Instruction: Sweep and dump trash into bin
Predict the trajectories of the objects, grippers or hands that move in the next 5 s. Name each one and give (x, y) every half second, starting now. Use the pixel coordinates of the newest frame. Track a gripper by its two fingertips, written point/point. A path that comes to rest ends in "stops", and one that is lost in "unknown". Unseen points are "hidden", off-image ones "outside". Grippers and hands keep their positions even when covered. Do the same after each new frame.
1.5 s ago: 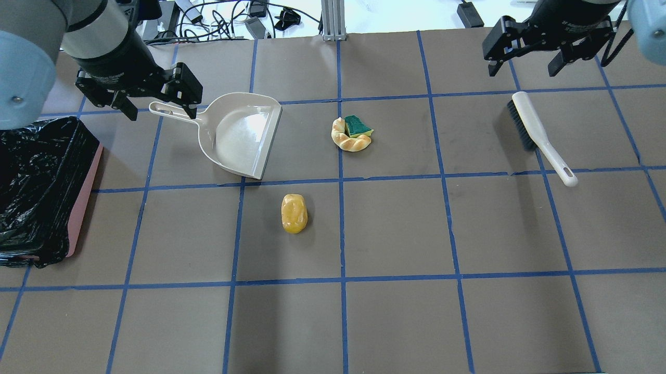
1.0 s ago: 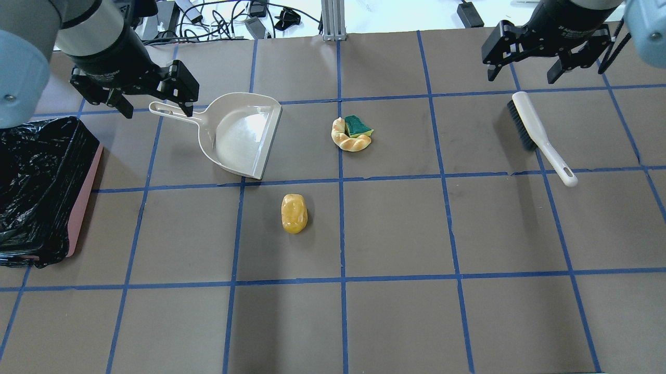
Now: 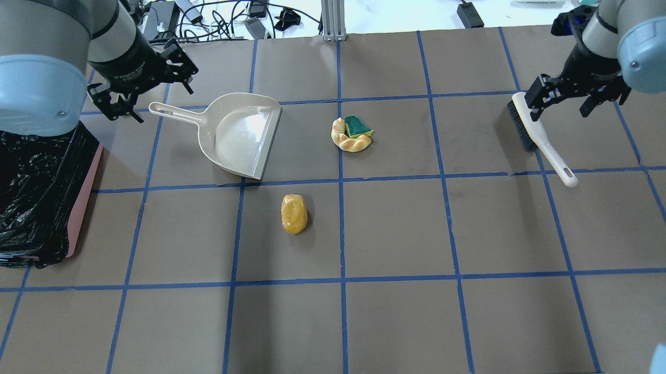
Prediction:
beige dustpan: (235, 131) (235, 131) (235, 131) (235, 131) (235, 131) (239, 130) (246, 129) (253, 128) (263, 127) (266, 123) (267, 121)
white hand brush with black bristles: (538, 134) (538, 134) (538, 134) (538, 134) (539, 130) (514, 132) (469, 138) (423, 145) (382, 144) (352, 135) (309, 131)
green and yellow sponge: (358, 127) (358, 127) (358, 127) (358, 127) (358, 127) (358, 127) (358, 127) (358, 127) (357, 127) (330, 128) (294, 122)
croissant: (350, 137) (350, 137) (350, 137) (350, 137) (350, 137) (350, 137) (350, 137) (350, 137) (350, 137) (325, 140) hidden
robot's left gripper: (140, 124)/(176, 91) (147, 116)/(165, 79) (163, 115)/(173, 81) (164, 130)/(172, 98) (168, 137)/(175, 107) (172, 132)/(176, 113) (173, 115)/(175, 104) (190, 114)/(193, 103) (206, 123)/(208, 112) (207, 118)/(209, 107) (209, 117)/(210, 106)
robot's right gripper: (543, 132)/(585, 125) (540, 159)/(579, 151) (538, 174)/(574, 167) (543, 176)/(574, 171) (553, 173)/(564, 171) (537, 165)/(549, 164) (469, 172)/(482, 173) (414, 190)/(427, 192) (373, 186)/(385, 189) (346, 177)/(357, 178) (305, 176)/(316, 177)

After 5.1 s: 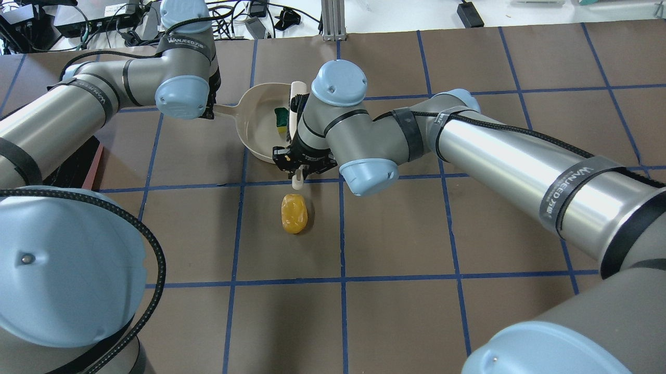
beige dustpan: (267, 121) (269, 121) (273, 122) (281, 123) (277, 128) (258, 133) (239, 152) (234, 182) (237, 198) stops
white hand brush with black bristles: (297, 130) (320, 124) (339, 126) (328, 135) (312, 143) (326, 163) (336, 202) (315, 237) (291, 243) (277, 234) (297, 215)
green and yellow sponge: (284, 119) (286, 120) (291, 121) (289, 119) (272, 118) (255, 122) (238, 139) (230, 170) (230, 186) (231, 185) (235, 182)
croissant: hidden hidden (305, 152) (310, 153) hidden hidden (237, 169) (229, 201) (230, 217) (230, 217) (235, 215)
yellow potato: (295, 213) (295, 213) (295, 213) (295, 213) (295, 213) (295, 213) hidden hidden hidden (230, 198) (230, 200)
robot's left gripper: (209, 117)/(211, 106) (210, 117)/(212, 107) (218, 119)/(220, 108) (226, 124)/(228, 113) (226, 122)/(228, 111) (208, 119)/(210, 108) (175, 139)/(179, 127) (170, 180)/(174, 168) (173, 194)/(176, 182) stops
robot's right gripper: (291, 174)/(302, 176) (296, 151)/(307, 154) (327, 172)/(338, 176) (289, 180)/(299, 186) (292, 170)/(303, 174) (339, 195)/(351, 196) (323, 244)/(336, 248) (277, 288)/(288, 293) (268, 293)/(279, 298) (259, 276)/(272, 277) (290, 271)/(302, 270)

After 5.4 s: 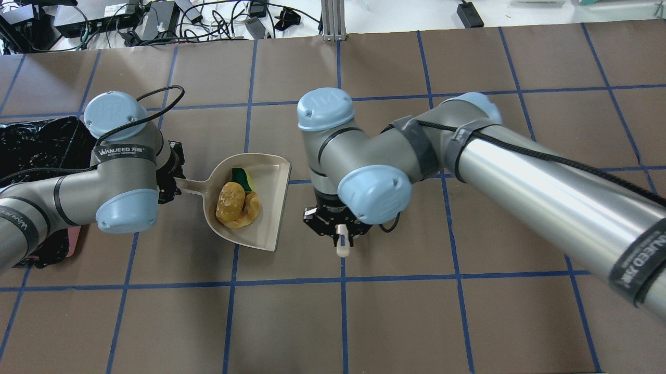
beige dustpan: (241, 198) (241, 165) (189, 136) (130, 109) (36, 131) (3, 131) (3, 125) (2, 119) (2, 113) stops
white hand brush with black bristles: (338, 195) (435, 149) (489, 133) (538, 121) (543, 122) (542, 124) (543, 128) (544, 132) stops
green and yellow sponge: (241, 180) (242, 147) (193, 118) (136, 90) (42, 109) (4, 108) (5, 112) (5, 116) (5, 119) (3, 123) (4, 133)
croissant: (242, 213) (240, 180) (190, 154) (135, 128) (34, 148) (0, 141) (4, 165) (9, 188) (13, 212) (11, 217) (10, 217)
yellow potato: (231, 202) (227, 166) (174, 139) (114, 113) (15, 133) hidden hidden hidden hidden hidden hidden
robot's left gripper: (178, 192)/(181, 180) (175, 166)/(179, 153) (118, 114)/(122, 101) (26, 119)/(30, 105) outside outside outside outside outside outside outside
robot's right gripper: (336, 245)/(349, 245) (430, 198)/(443, 198) (521, 164)/(535, 163) (556, 162)/(568, 162) (557, 163)/(569, 162) (555, 164)/(567, 163) (557, 137)/(597, 133) (601, 65)/(660, 58) (528, 44)/(595, 43) (434, 78)/(493, 78) (430, 94)/(487, 90)

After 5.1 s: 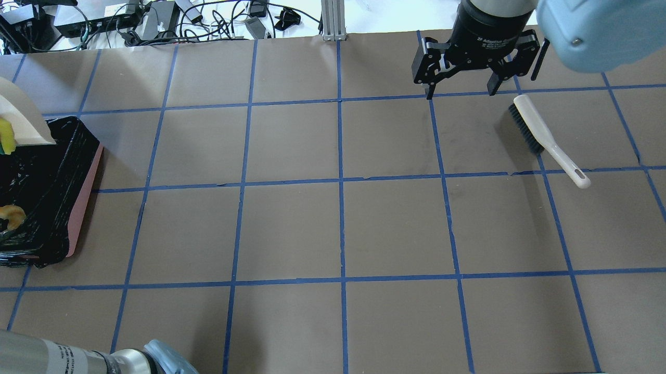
beige dustpan: (4, 112) (2, 124) (5, 125) (13, 114) (21, 104) (75, 104) (163, 112) (220, 119) (232, 120) stops
green and yellow sponge: (4, 136) (1, 152) (10, 162) (21, 171) (32, 181) (34, 183) (34, 183) (34, 183) hidden hidden hidden
robot's left gripper: outside outside outside outside outside (10, 53)/(21, 41) (106, 86)/(112, 74) (158, 112)/(161, 101) (174, 119)/(176, 108) (175, 119)/(177, 108) (176, 125)/(177, 114)

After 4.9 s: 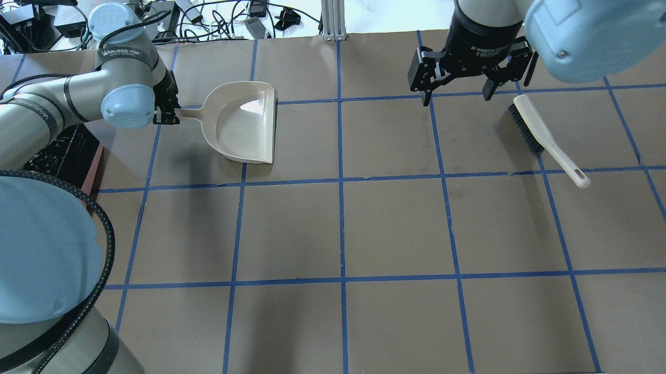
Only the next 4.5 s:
robot's left gripper: (175, 122)/(177, 111) (177, 129)/(178, 118) (171, 129)/(172, 117) (179, 124)/(183, 107) (172, 94)/(189, 76) (147, 74)/(190, 58) (170, 93)/(217, 83) (198, 119)/(245, 111) (169, 118)/(221, 116) (129, 120)/(185, 116)

